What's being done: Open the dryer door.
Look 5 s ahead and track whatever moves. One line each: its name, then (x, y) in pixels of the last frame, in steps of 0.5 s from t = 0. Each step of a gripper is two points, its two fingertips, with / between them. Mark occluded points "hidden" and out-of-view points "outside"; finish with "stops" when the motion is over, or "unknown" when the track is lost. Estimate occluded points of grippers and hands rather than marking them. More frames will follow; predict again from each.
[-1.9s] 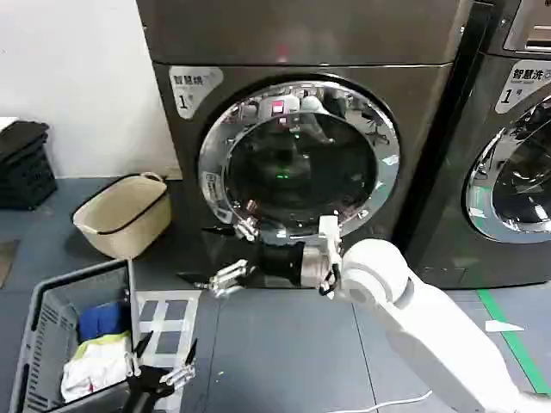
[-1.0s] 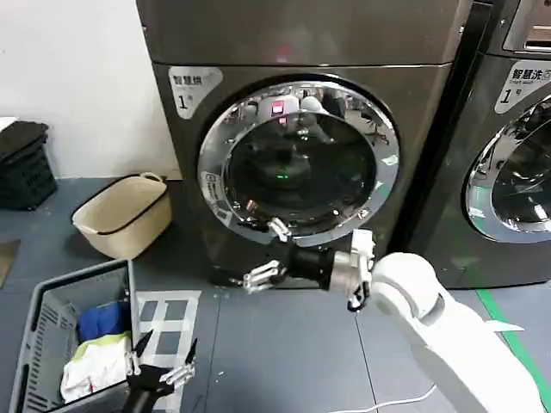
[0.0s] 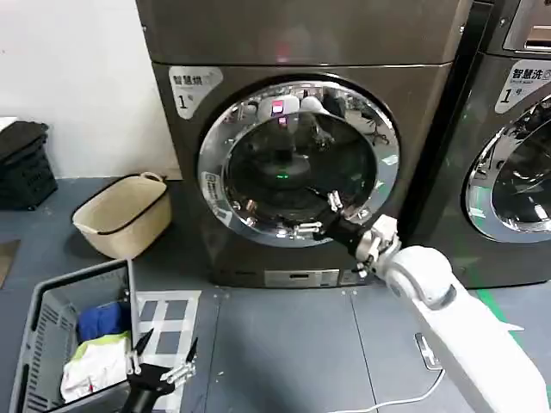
right gripper: (307, 188)/(277, 216) (299, 186)/(269, 211) (290, 189)/(261, 213) (280, 190)/(251, 215) (270, 189)/(242, 214) (261, 191)/(233, 215) (254, 190)/(225, 214) (246, 190)/(216, 214) (238, 190)/(209, 214) (233, 189)/(204, 213) (227, 189)/(200, 213)

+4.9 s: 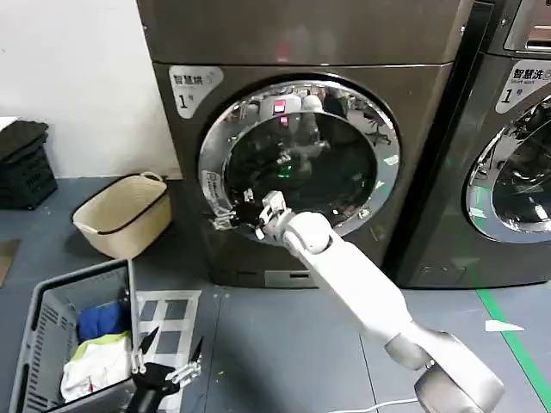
round chrome and glass dryer door: (299, 163) (299, 163) (298, 164) (295, 166) (293, 168) (290, 177) (288, 187) (291, 195) (302, 203) (311, 214) (324, 221)
left gripper: (160, 326)/(203, 336) (159, 326)/(203, 336) (158, 326)/(202, 335) (158, 325)/(202, 334) (158, 324)/(201, 333) (151, 317)/(195, 327) (145, 311)/(189, 320) (133, 295)/(175, 303) (126, 270)/(167, 280) (146, 249)/(187, 261) (182, 242)/(220, 268)
right gripper: (228, 189)/(201, 213) (225, 189)/(198, 213) (221, 190)/(195, 215) (218, 194)/(191, 222) (214, 197)/(187, 228) (217, 215)/(189, 253) (219, 234)/(192, 279) (229, 249)/(204, 301) (247, 262)/(226, 319) (265, 282)/(253, 345) (290, 293)/(287, 356)

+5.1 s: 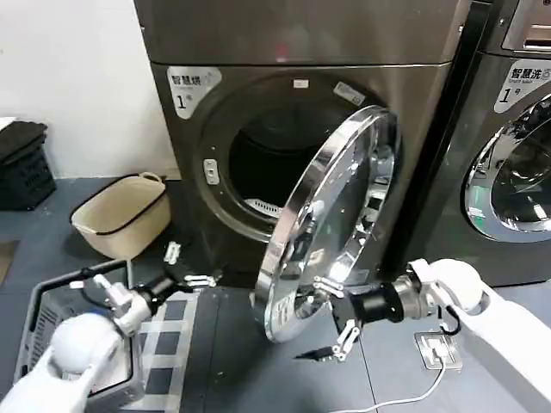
round chrome and glass dryer door: (327, 223) (327, 223) (327, 223) (343, 231) (359, 240) (400, 253) (448, 261) (483, 257) (493, 251) (497, 244) (502, 238)
left gripper: (190, 242)/(227, 271) (238, 236)/(264, 277) (268, 233)/(288, 276) (288, 234)/(308, 279) (312, 230)/(338, 277) (337, 228)/(368, 277) (358, 229)/(391, 276) (378, 226)/(410, 274) (376, 223)/(406, 268) (368, 220)/(396, 261) (361, 218)/(387, 255)
right gripper: (295, 294)/(294, 358) (328, 292)/(336, 348) (394, 280)/(392, 334) (494, 286)/(475, 331) outside outside outside outside outside outside outside

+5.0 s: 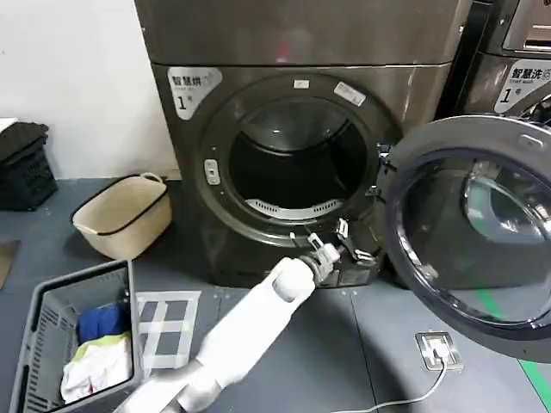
round chrome and glass dryer door: (502, 238) (502, 238) (502, 238) (503, 230) (504, 214) (502, 205) stops
left gripper: (361, 218)/(387, 255) (370, 217)/(392, 253) (373, 211)/(394, 247) (381, 202)/(399, 241) (397, 195)/(416, 238) (411, 207)/(436, 249) (337, 194)/(368, 233) (224, 197)/(260, 220) (124, 217)/(158, 219) (84, 254)/(116, 242) (67, 300)/(100, 277)

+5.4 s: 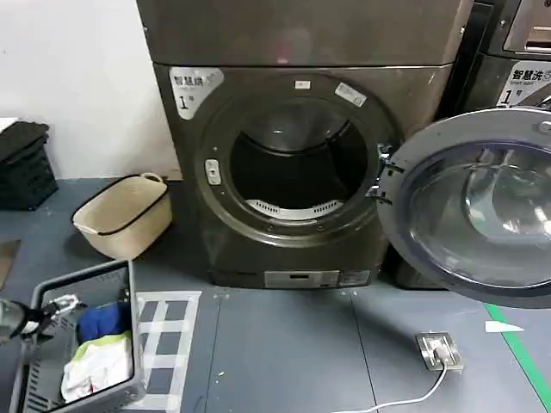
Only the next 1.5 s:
left gripper: (53, 336)/(88, 305) (47, 352)/(82, 318) (56, 364)/(89, 329) (53, 371)/(87, 336)

